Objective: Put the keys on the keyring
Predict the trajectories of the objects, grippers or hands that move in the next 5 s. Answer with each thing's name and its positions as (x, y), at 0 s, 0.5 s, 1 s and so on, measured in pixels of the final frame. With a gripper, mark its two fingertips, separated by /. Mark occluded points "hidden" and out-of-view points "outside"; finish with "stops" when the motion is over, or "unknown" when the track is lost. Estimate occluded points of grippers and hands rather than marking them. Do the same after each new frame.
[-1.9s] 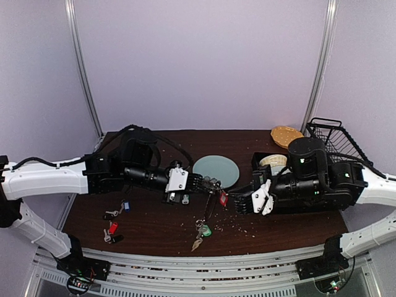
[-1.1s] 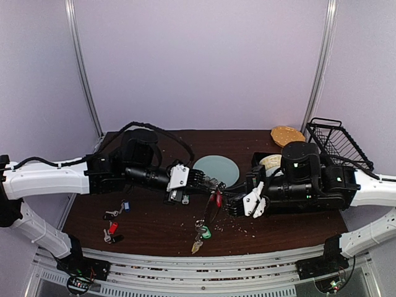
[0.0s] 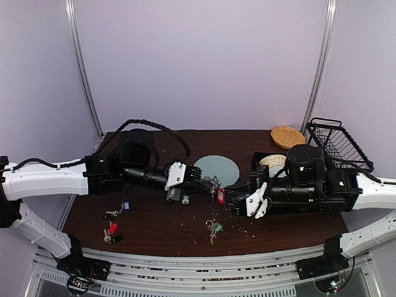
large metal keyring plate: (213, 202) (214, 202) (214, 202) (216, 201) (217, 201) (209, 209) (210, 212) (208, 212) (209, 212) (210, 212) (212, 212)
key with red tag: (221, 196) (220, 196) (220, 197) (219, 197) (219, 198) (219, 199) (216, 204) stops
key with green tag: (217, 228) (218, 228) (220, 230) (222, 229) (221, 227) (210, 232) (209, 237) (203, 236) (204, 237) (209, 238) (213, 237)
key with yellow tag: (212, 238) (213, 238) (213, 243) (217, 242) (218, 241) (204, 243) (204, 246) (196, 244) (197, 247) (204, 249) (209, 248)
robot's left gripper: (209, 191)/(209, 191) (211, 192)/(211, 192) (213, 189)/(213, 189) (212, 186)/(212, 186) (211, 186)/(211, 186) (205, 192)/(205, 192) (206, 199)/(206, 199) stops
robot's right gripper: (225, 190)/(225, 190) (224, 189)/(224, 189) (223, 191)/(223, 191) (225, 189)/(225, 189) (226, 189)/(226, 189) (224, 195)/(224, 195) (219, 200)/(219, 200) (220, 197)/(220, 197) (219, 199)/(219, 199) (218, 199)/(218, 199) (215, 194)/(215, 194)

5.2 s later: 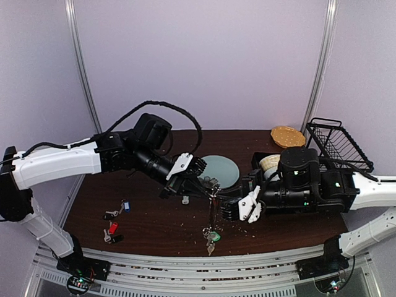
large metal keyring plate: (213, 212) (211, 212) (209, 208) (208, 200) (206, 189) (208, 204) (207, 203) (209, 194) (204, 210) (205, 210) (201, 216)
key with red tag: (215, 205) (216, 206) (218, 198) (217, 194) (212, 198) (216, 196) (226, 186) (233, 170) (234, 168) (220, 193) (217, 206)
key with green tag: (214, 237) (210, 238) (207, 234) (205, 225) (205, 215) (210, 233) (210, 231) (213, 221) (211, 242) (203, 232) (189, 236)
key with yellow tag: (210, 248) (205, 249) (202, 247) (201, 240) (202, 230) (204, 249) (206, 242) (204, 235) (208, 258) (198, 234) (181, 242)
robot's left gripper: (208, 196)/(208, 196) (208, 196)/(208, 196) (209, 195)/(209, 195) (200, 179)/(200, 179) (200, 176)/(200, 176) (202, 188)/(202, 188) (204, 189)/(204, 189) (205, 182)/(205, 182) (200, 190)/(200, 190) (201, 201)/(201, 201) (201, 201)/(201, 201)
robot's right gripper: (217, 196)/(217, 196) (220, 199)/(220, 199) (222, 195)/(222, 195) (228, 167)/(228, 167) (218, 186)/(218, 185) (219, 187)/(219, 186) (230, 175)/(230, 175) (238, 163)/(238, 163) (236, 159)/(236, 159) (227, 182)/(227, 182) (219, 199)/(219, 199)

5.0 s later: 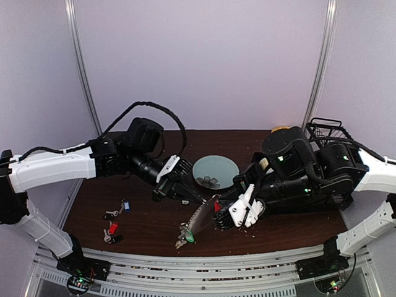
large metal keyring plate: (200, 216) (205, 213) (207, 208) (203, 214) (203, 214) (206, 208) (205, 213) stops
key with red tag: (217, 207) (210, 204) (210, 203) (211, 202) (212, 201) (210, 200) (211, 199) (210, 201) (210, 203) (210, 202) (208, 200)
key with green tag: (189, 236) (207, 241) (212, 234) (198, 241) (197, 242) (206, 234) (203, 240) (205, 237) (202, 236) (205, 239) (211, 241)
key with yellow tag: (181, 243) (203, 252) (207, 243) (188, 253) (187, 254) (200, 241) (195, 254) (198, 248) (195, 246) (199, 250) (207, 256)
robot's right gripper: (219, 199)/(219, 199) (215, 197)/(215, 196) (214, 196)/(214, 196) (215, 194)/(215, 194) (216, 193)/(216, 193) (215, 193)/(215, 193) (213, 192)/(213, 192) (215, 195)/(215, 195) (214, 196)/(214, 196) (213, 195)/(213, 195) (210, 190)/(210, 190)

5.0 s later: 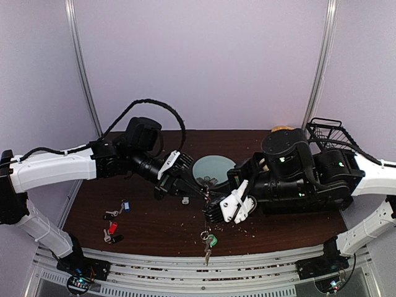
large metal keyring plate: (206, 213) (205, 212) (204, 212) (203, 212) (203, 209) (204, 202) (204, 202) (204, 200) (205, 200) (205, 200) (209, 202)
key with red tag: (208, 200) (207, 200) hidden hidden hidden hidden hidden (207, 188) (206, 188) (206, 188) hidden
key with green tag: (212, 241) (207, 238) (209, 236) (209, 236) (214, 233) (215, 224) (215, 227) (214, 225) (215, 225) (215, 225) (221, 225)
key with yellow tag: (207, 257) (201, 249) (204, 246) (205, 249) (211, 247) (211, 237) (211, 241) (209, 238) (211, 239) (211, 239) (217, 237)
robot's left gripper: (204, 197)/(204, 197) (204, 197)/(204, 197) (202, 197)/(202, 197) (199, 196)/(199, 196) (201, 191)/(201, 191) (201, 187)/(201, 187) (201, 186)/(201, 186) stops
robot's right gripper: (210, 190)/(210, 190) (210, 191)/(210, 190) (204, 189)/(204, 189) (201, 187)/(201, 187) (200, 184)/(200, 180) (203, 177)/(203, 172) (207, 170)/(207, 166) (210, 175)/(211, 165) (207, 183)/(208, 175) (204, 187)/(204, 178) (203, 181)/(203, 181)

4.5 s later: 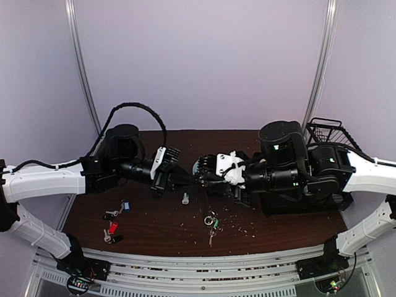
large metal keyring plate: (205, 200) (210, 202) (214, 204) (199, 230) (196, 229) (201, 228) (206, 228) (209, 230) (212, 228) (214, 219) (215, 210)
key with red tag: (205, 188) hidden hidden (187, 209) (192, 210) (192, 212) (192, 213) (194, 215) (197, 213) (200, 202) (204, 191)
key with green tag: (215, 225) (221, 225) (227, 226) (207, 252) (215, 250) (215, 249) (219, 246) (229, 240) (236, 235) (235, 232) (233, 230)
key with yellow tag: (211, 239) (218, 236) (224, 234) (202, 264) (210, 259) (209, 258) (217, 254) (233, 247) (242, 241) (236, 239) (230, 237)
robot's left gripper: (200, 184)/(200, 184) (200, 183)/(200, 183) (194, 177)/(191, 191) (198, 173)/(195, 183) (208, 198)/(205, 206) (206, 191)/(203, 198) (203, 174)/(202, 181) (214, 198)/(210, 206) (210, 202)/(203, 218) (208, 195)/(205, 211) (204, 188)/(204, 188)
robot's right gripper: (203, 186)/(204, 178) (203, 181)/(203, 181) (215, 184)/(215, 184) (209, 208)/(208, 208) (208, 208)/(208, 208) (208, 207)/(208, 207) (213, 212)/(213, 212) (214, 213)/(214, 213) (214, 210)/(214, 210) (212, 208)/(212, 207) (215, 198)/(215, 198)

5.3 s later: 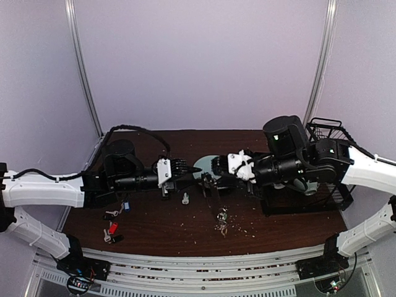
large metal keyring plate: (212, 199) (212, 173) (213, 188) (217, 192) (215, 190) (212, 186) (210, 184) (213, 188) (214, 186) (212, 185) (207, 185)
key with red tag: (205, 186) (214, 153) (210, 175) (210, 177) (209, 173) (210, 164) (212, 159) (216, 161) (217, 159) (215, 158) (210, 158)
key with green tag: (223, 219) (214, 198) (223, 212) (231, 214) (230, 213) (226, 210) (222, 208) (220, 216) (219, 215) (215, 214) (210, 213)
key with yellow tag: (223, 230) (207, 214) (219, 224) (226, 224) (226, 225) (222, 224) (218, 221) (214, 232) (212, 228) (207, 228) (202, 228)
robot's left gripper: (199, 169)/(201, 179) (199, 160)/(201, 172) (215, 157)/(215, 162) (212, 167)/(212, 171) (208, 166)/(208, 175) (207, 158)/(207, 167) (210, 162)/(210, 166) (211, 167)/(211, 171) (212, 165)/(212, 169) (211, 165)/(211, 165) (206, 166)/(206, 166)
robot's right gripper: (217, 183)/(217, 182) (213, 163)/(213, 163) (212, 170)/(212, 170) (217, 169)/(217, 169) (217, 166)/(217, 166) (215, 167)/(215, 167) (215, 168)/(215, 168) (215, 169)/(215, 169) (216, 167)/(216, 167) (216, 165)/(216, 165) (209, 167)/(209, 166)

